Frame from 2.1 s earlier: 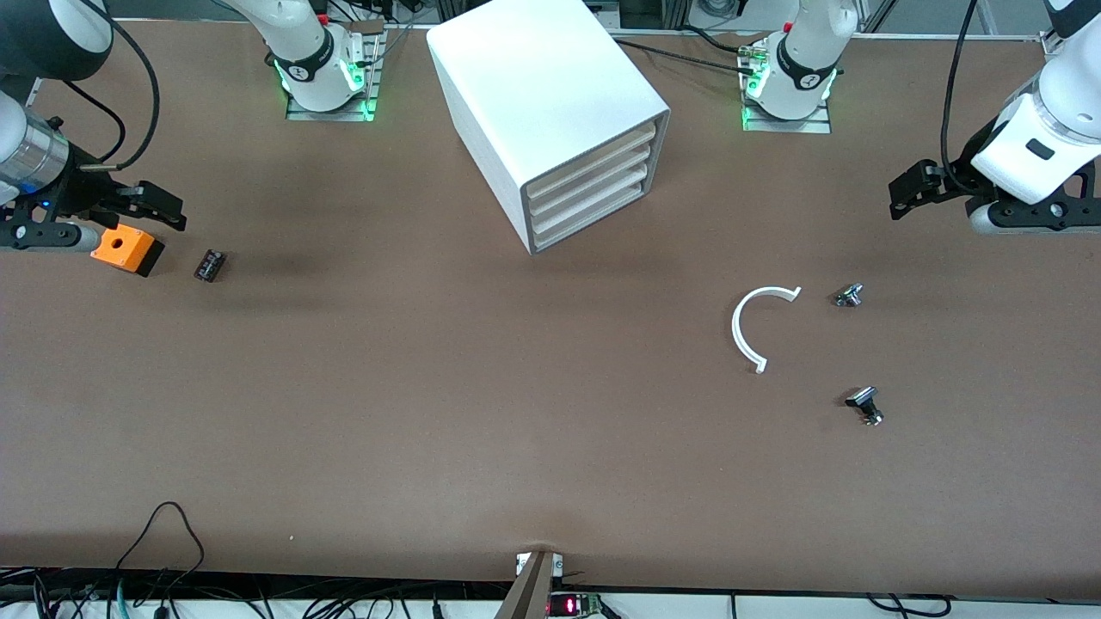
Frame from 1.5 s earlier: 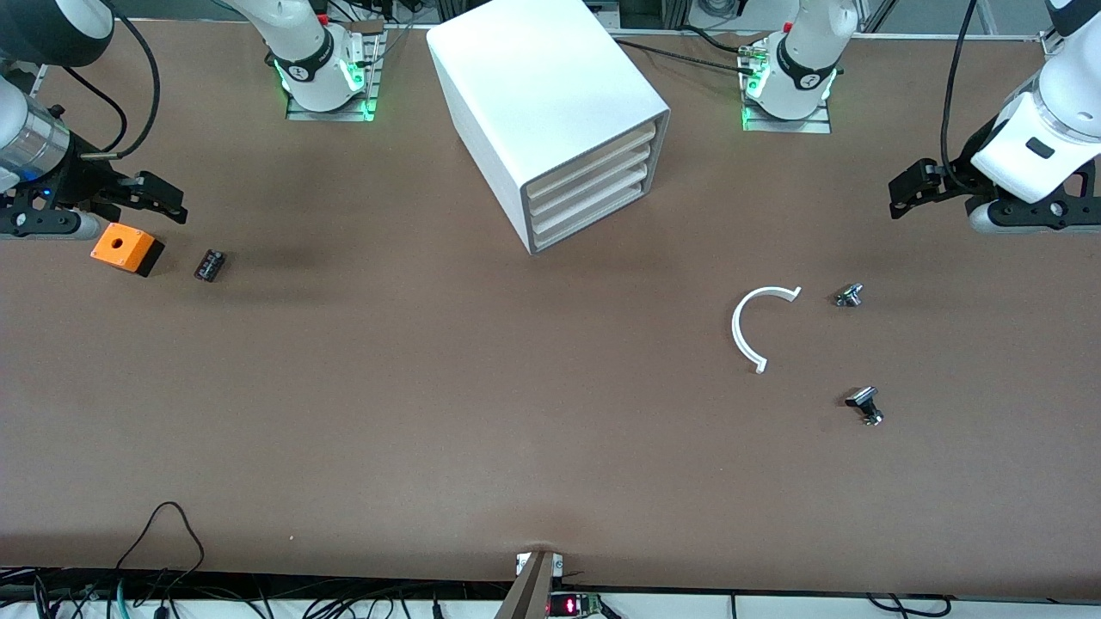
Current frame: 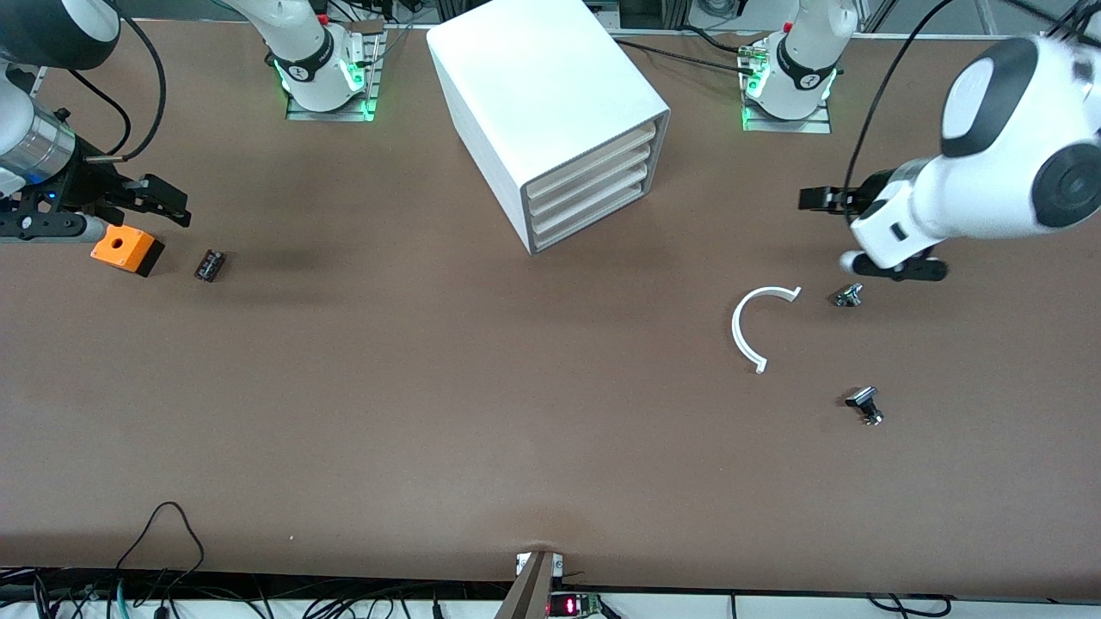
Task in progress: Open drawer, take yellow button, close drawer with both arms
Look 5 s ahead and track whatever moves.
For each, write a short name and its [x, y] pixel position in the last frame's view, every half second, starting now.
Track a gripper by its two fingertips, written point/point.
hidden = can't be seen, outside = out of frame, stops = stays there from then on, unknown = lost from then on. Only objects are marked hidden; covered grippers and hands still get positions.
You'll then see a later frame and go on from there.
white drawer: [576, 131] [576, 131] [576, 131] [576, 131] [585, 144] [598, 164] [610, 184] [615, 191] stops
robot's left gripper: [803, 203]/[858, 208] [700, 198]/[740, 200] [635, 154]/[671, 158] [609, 140]/[644, 148] [612, 141]/[639, 149] [616, 142]/[631, 147] [663, 199]/[675, 202] [665, 219]/[688, 225] [757, 271]/[800, 282] [875, 235]/[936, 241] [909, 223]/[976, 220]
robot's right gripper: [124, 221]/[185, 222] [142, 224]/[205, 217] [135, 235]/[199, 219] [161, 247]/[224, 227] [239, 273]/[298, 246] [300, 295]/[355, 256] [364, 311]/[409, 261] [461, 294]/[492, 237] [554, 258]/[569, 201] [583, 236]/[584, 183] [605, 223]/[600, 174]

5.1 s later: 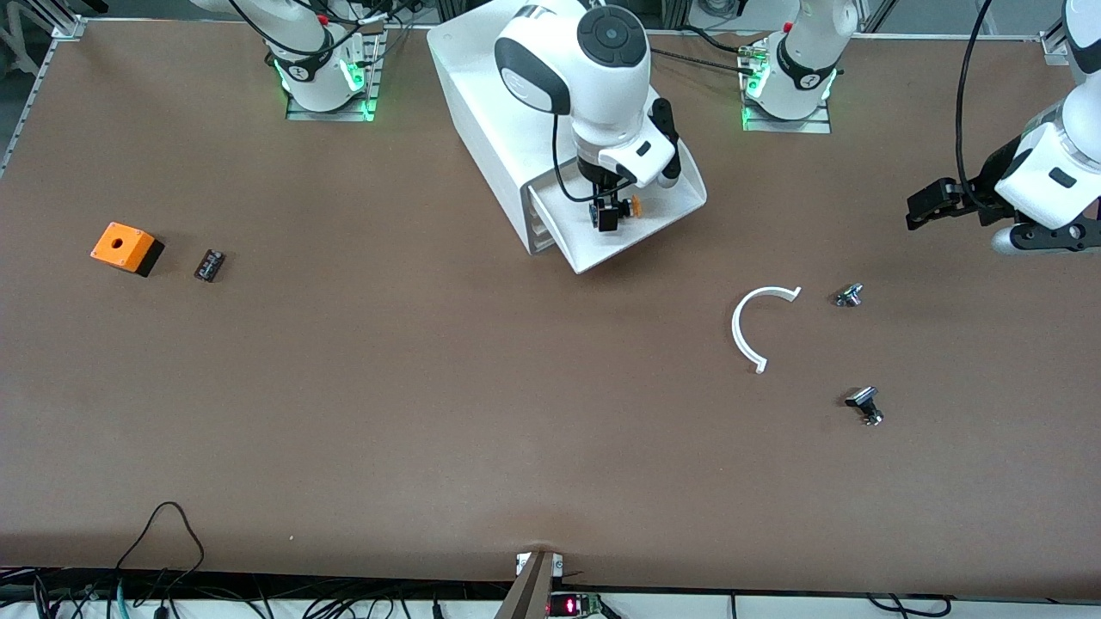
white drawer: [616, 193] [616, 193] [616, 193] [616, 193] [616, 193] [616, 193] [616, 193] [616, 193] [616, 193] [604, 174] [583, 140]
yellow button with black body: [614, 210] [614, 210] [614, 211] [612, 209] [580, 198] [474, 268] hidden hidden [290, 299] [270, 303] [267, 311]
robot's left gripper: [911, 224]/[977, 220] [910, 224]/[977, 220] [909, 224]/[976, 220] [909, 224]/[975, 220] [909, 223]/[976, 220] [911, 224]/[977, 219] [865, 237]/[930, 233] [741, 287]/[792, 272] [678, 291]/[720, 270] [613, 233]/[652, 210] [596, 198]/[636, 176]
robot's right gripper: [604, 227]/[599, 178] [611, 241]/[606, 194] [609, 242]/[605, 211] [601, 227]/[599, 206] [572, 203]/[579, 183] [448, 274]/[467, 257] [343, 301]/[366, 290] [324, 302]/[347, 298] [278, 293]/[299, 289] [261, 303]/[281, 297] [252, 311]/[276, 305]

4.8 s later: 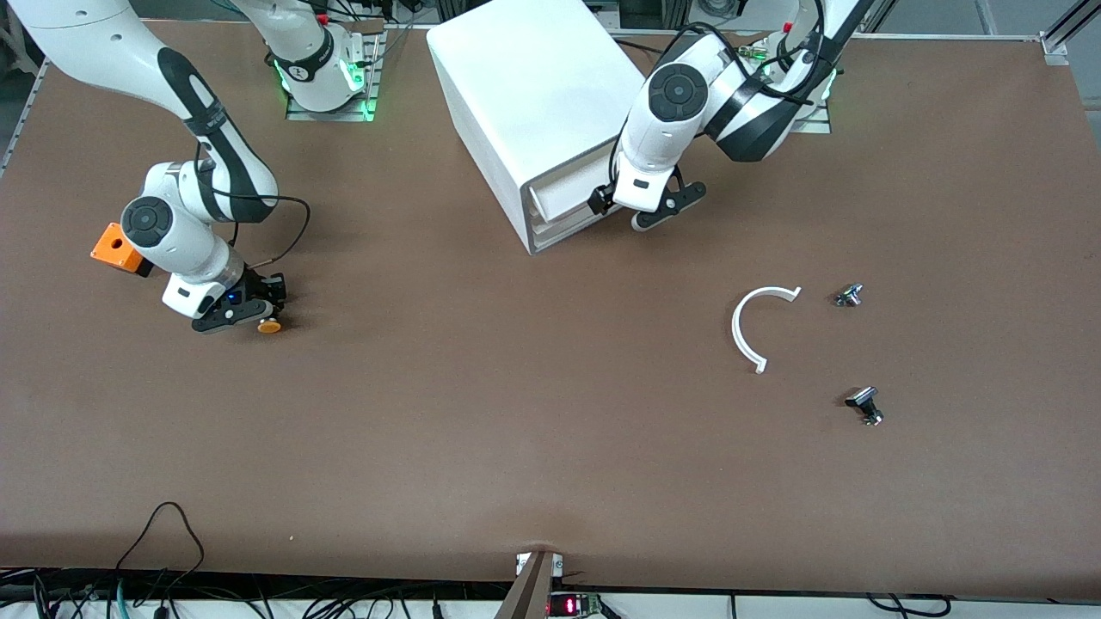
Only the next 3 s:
robot's left gripper: [603, 209]/[643, 187] [587, 185]/[627, 164] [640, 239]/[681, 218] [764, 282]/[814, 266] [872, 231]/[933, 217] [889, 217]/[953, 208] [884, 213]/[948, 205]
robot's right gripper: [258, 311]/[277, 306] [228, 311]/[274, 303] [199, 303]/[253, 300] [197, 280]/[260, 280] [133, 268]/[205, 273] [66, 276]/[139, 284] [53, 274]/[123, 281]

